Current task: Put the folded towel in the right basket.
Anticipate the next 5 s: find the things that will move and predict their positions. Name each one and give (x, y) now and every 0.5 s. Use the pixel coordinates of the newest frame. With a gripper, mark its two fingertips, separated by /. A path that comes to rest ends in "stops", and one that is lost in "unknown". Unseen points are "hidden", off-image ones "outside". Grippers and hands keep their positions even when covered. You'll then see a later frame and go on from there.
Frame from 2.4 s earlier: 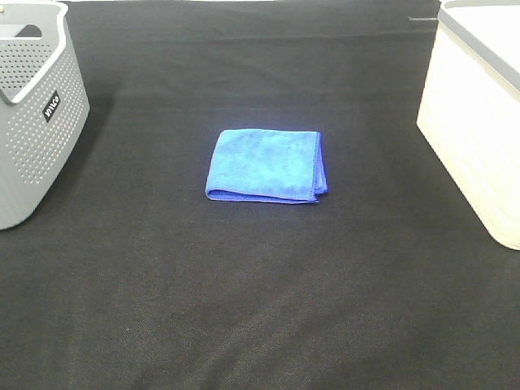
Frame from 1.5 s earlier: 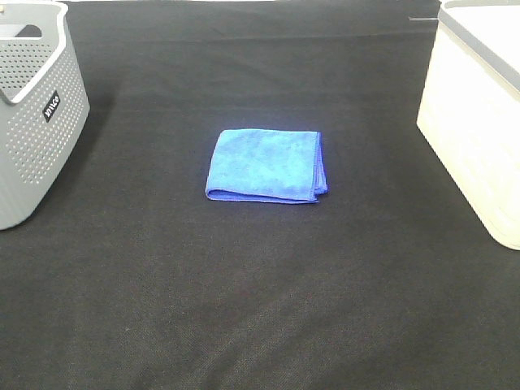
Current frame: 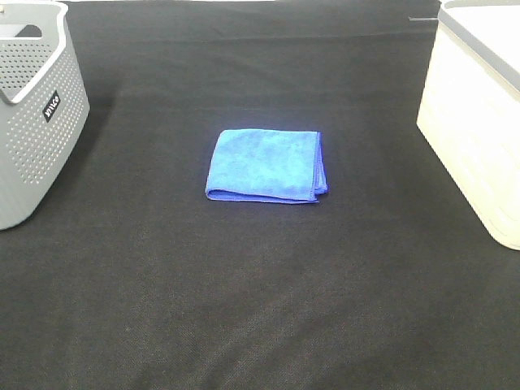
blue folded towel: (266, 166) (266, 166) (266, 166) (266, 166) (266, 166) (266, 166) (266, 166) (261, 166) (251, 168) (261, 129) (290, 13)
black robot gripper: outside outside outside outside outside (283, 113)/(339, 136) (291, 135)/(343, 159) (276, 150)/(322, 172) (249, 162)/(279, 175) (257, 173)/(264, 176) outside

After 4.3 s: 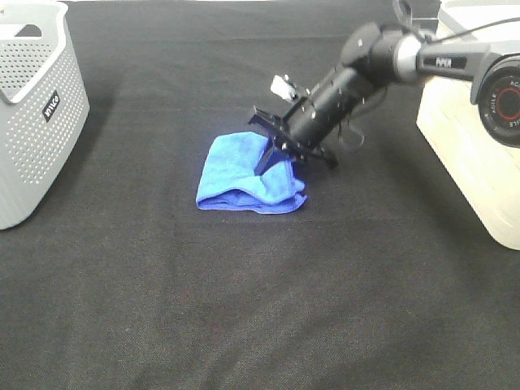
blue folded towel: (249, 174) (283, 40) hidden hidden hidden hidden hidden hidden hidden hidden hidden

